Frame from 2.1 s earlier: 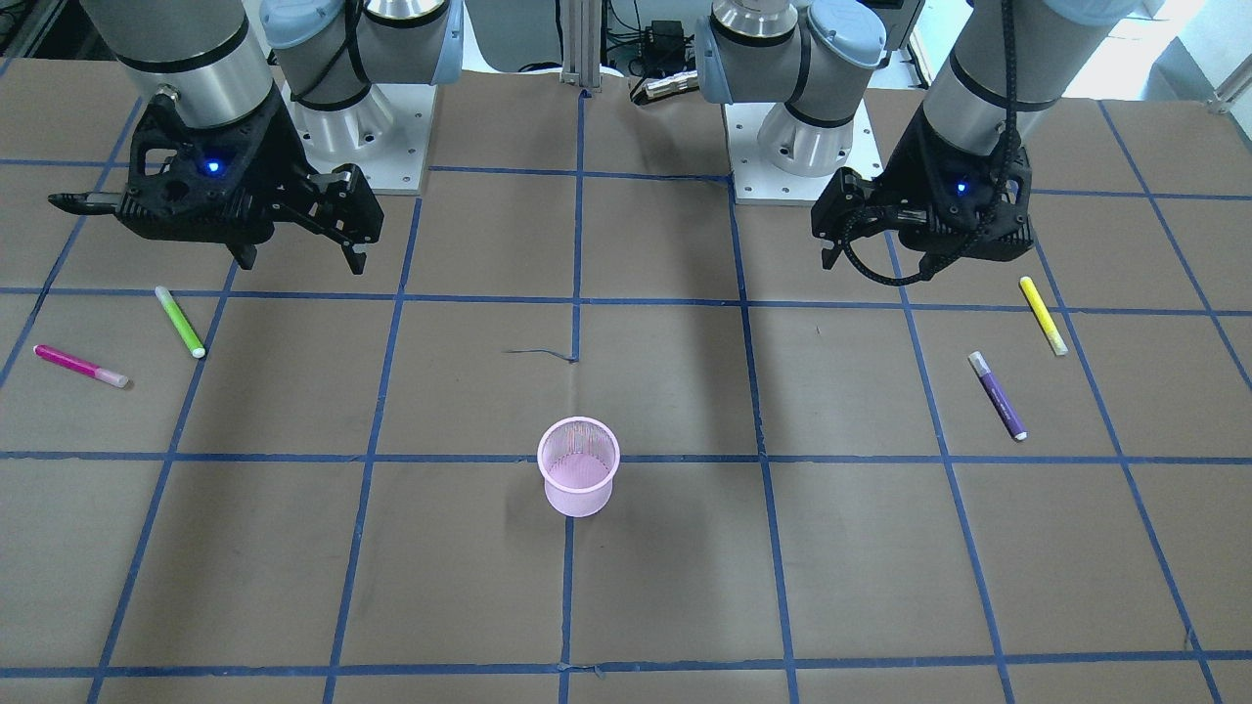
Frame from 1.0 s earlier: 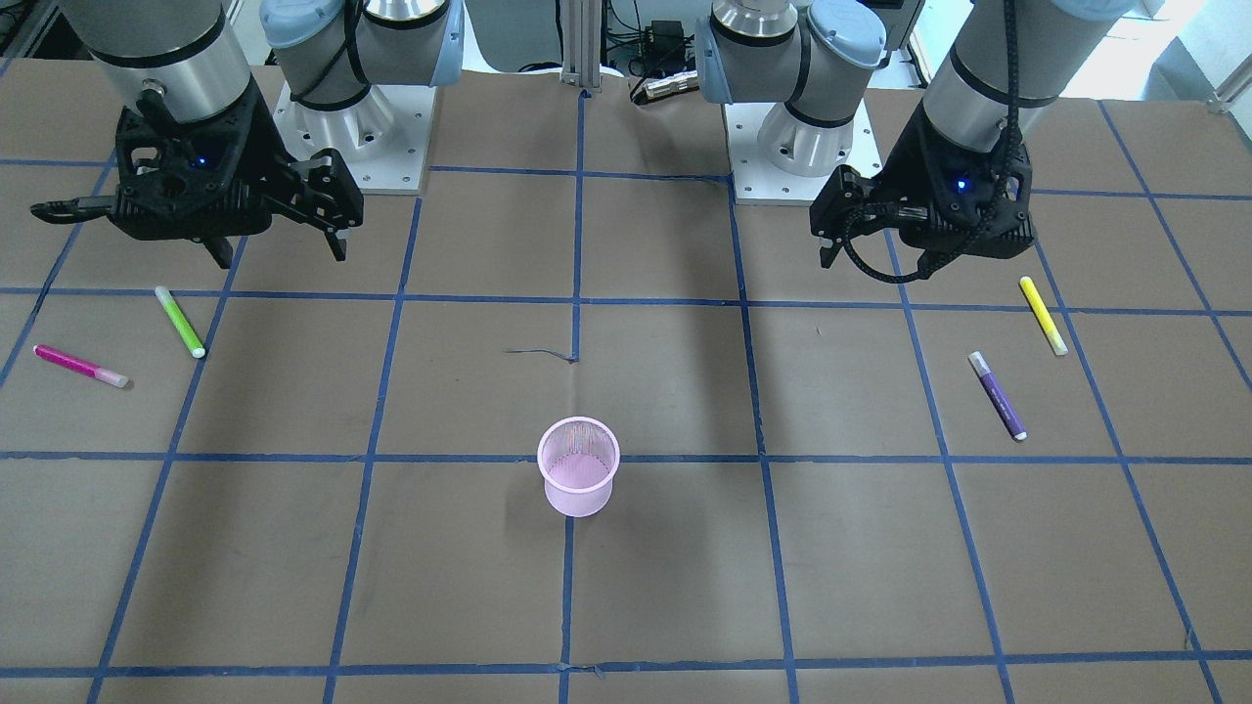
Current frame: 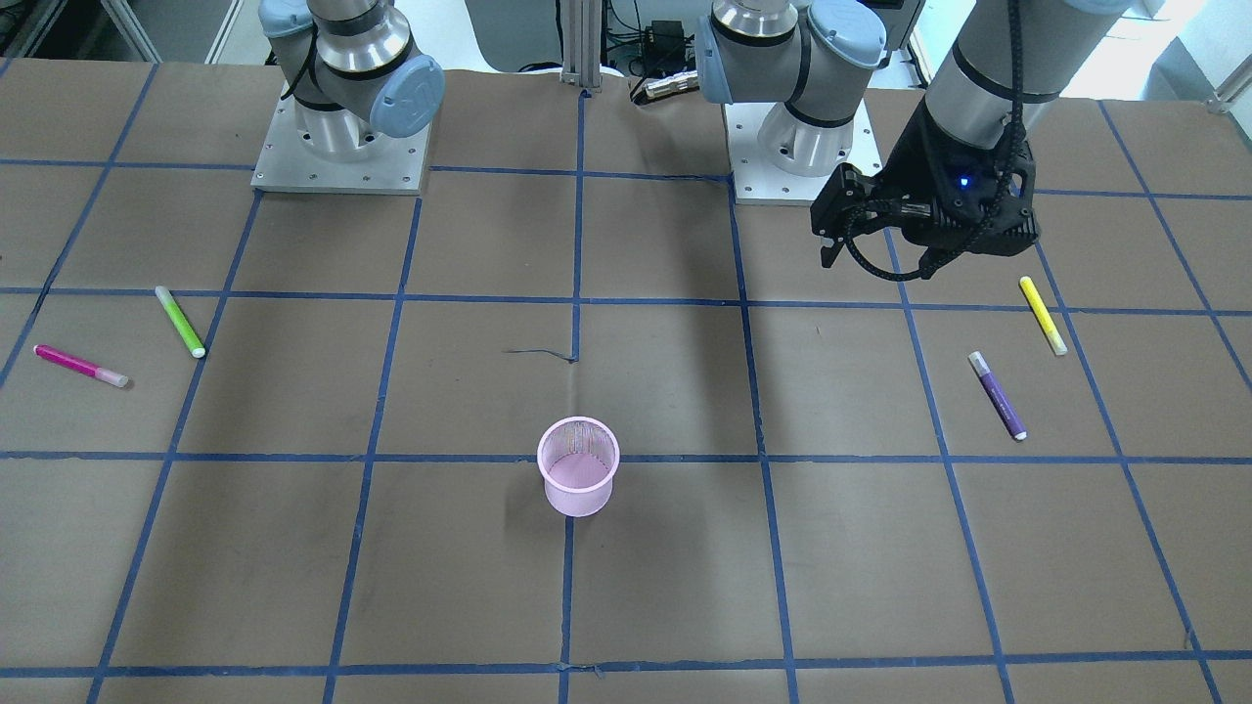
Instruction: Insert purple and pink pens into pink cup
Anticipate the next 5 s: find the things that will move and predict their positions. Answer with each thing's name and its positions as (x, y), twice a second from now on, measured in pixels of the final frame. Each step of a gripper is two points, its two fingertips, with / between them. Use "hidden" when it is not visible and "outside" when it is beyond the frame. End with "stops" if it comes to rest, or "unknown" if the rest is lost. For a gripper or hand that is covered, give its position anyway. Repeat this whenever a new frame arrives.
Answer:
pink pen: (80, 366) (80, 366) (80, 366) (80, 366) (80, 366) (80, 366) (81, 366) (82, 369) (80, 383) (113, 397) (283, 416)
robot's left gripper: (917, 273)/(828, 263) (917, 273)/(828, 263) (913, 280)/(825, 269) (913, 286)/(825, 275) (913, 287)/(824, 277) (912, 291)/(824, 281) (912, 290)/(823, 279) (911, 291)/(823, 280) (910, 292)/(822, 281) (916, 292)/(827, 282) (945, 298)/(858, 293)
robot's right gripper: outside outside (25, 334)/outside (58, 336)/(15, 396) (64, 343)/(24, 398) (79, 346)/(49, 388) (76, 354)/(61, 375) (68, 358)/(60, 369) (44, 359)/(35, 370) (89, 396)/(78, 408) (272, 421)/(262, 435)

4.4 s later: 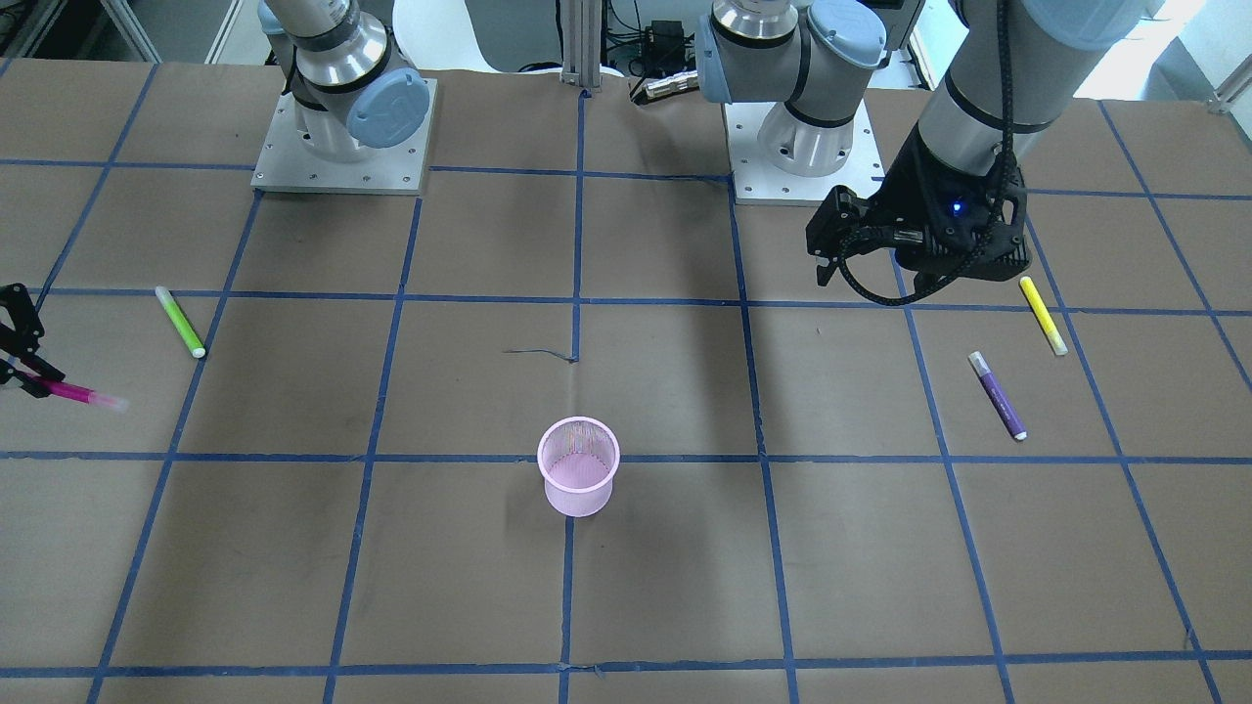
pink pen: (78, 393) (248, 412) (418, 430) (498, 431) (549, 430) (557, 438) (564, 446) stops
purple pen: (998, 395) (998, 395) (998, 395) (998, 395) (998, 395) (998, 395) (998, 395) (998, 395) (999, 395) (1001, 395) (958, 400)
robot's left gripper: (913, 291)/(825, 281) (937, 298)/(848, 290) (1006, 309)/(930, 317) (1047, 336)/(989, 355) (1059, 381)/(1005, 395) (1052, 413)/(999, 428) (1042, 418)/(993, 431) (1030, 416)/(998, 425) (1017, 420)/(1004, 423) stops
robot's right gripper: (66, 387)/(55, 399) (231, 419)/(220, 433) (416, 411)/(407, 422) (506, 412)/(501, 422) (548, 423)/(546, 434) (542, 419)/(540, 430) (541, 412)/(537, 432) (520, 406)/(501, 457) (363, 353)/(297, 407) (314, 278)/(214, 319) (369, 252)/(263, 255)

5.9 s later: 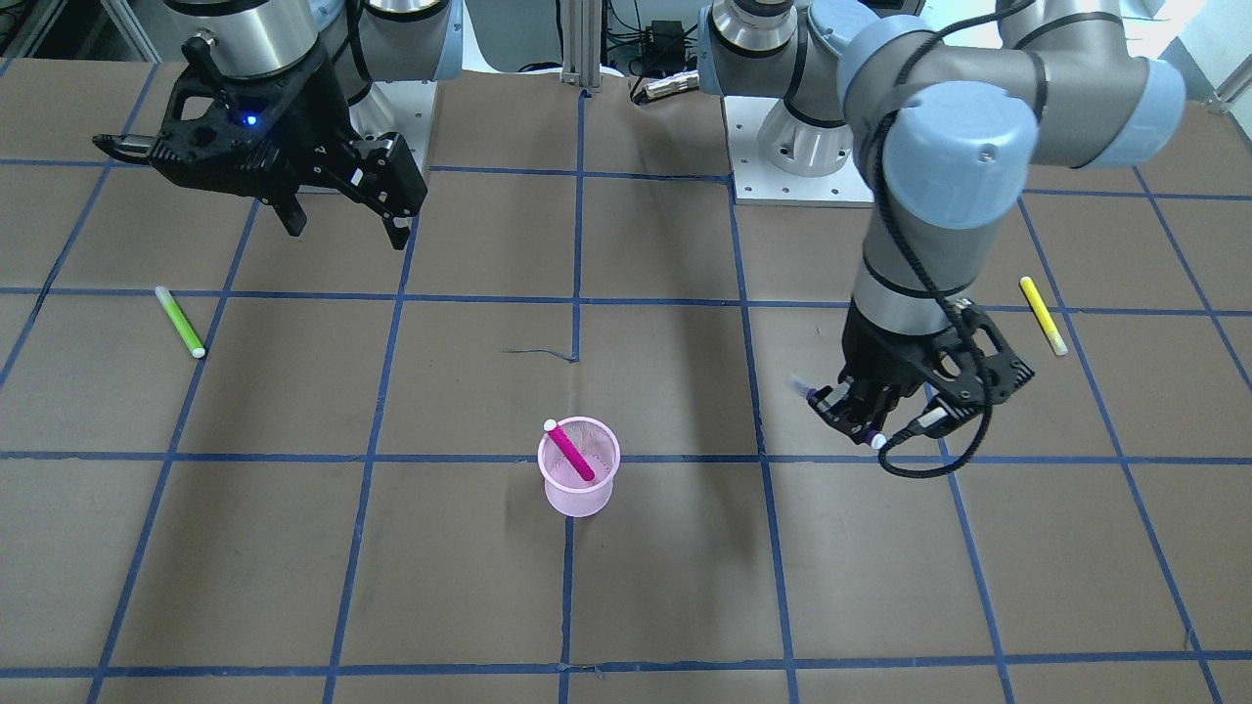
purple pen: (837, 413) (729, 436) (691, 440) (660, 442) (630, 444) (614, 444) (603, 451) (594, 459) stops
robot's left gripper: (867, 427)/(854, 435) (767, 448)/(755, 457) (695, 452)/(685, 462) (668, 454)/(659, 464) (659, 454)/(649, 464) (649, 455)/(639, 464) (642, 460)/(632, 470) (637, 443)/(607, 470) (661, 427)/(601, 475) (762, 418)/(694, 457) (861, 356)/(780, 372)

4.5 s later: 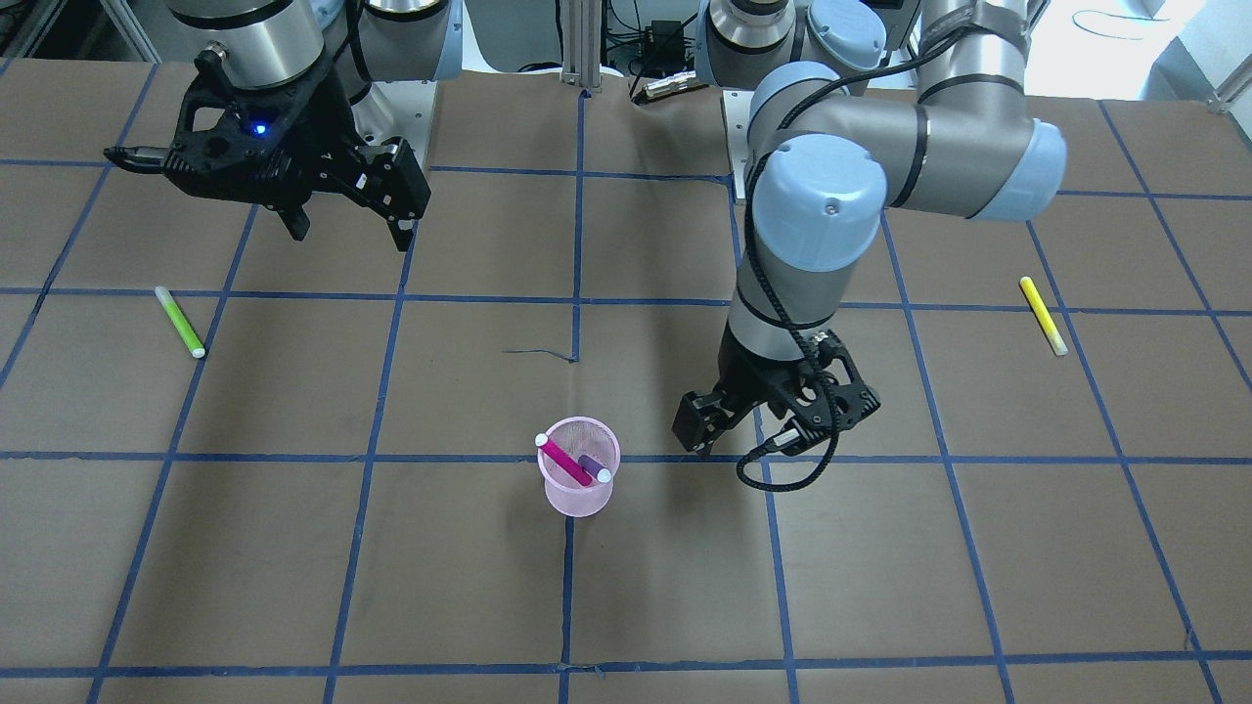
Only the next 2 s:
robot's left gripper: (770, 415)/(702, 452) (867, 351)/(785, 367) (898, 296)/(813, 307) (897, 267)/(810, 263) (904, 248)/(816, 240)

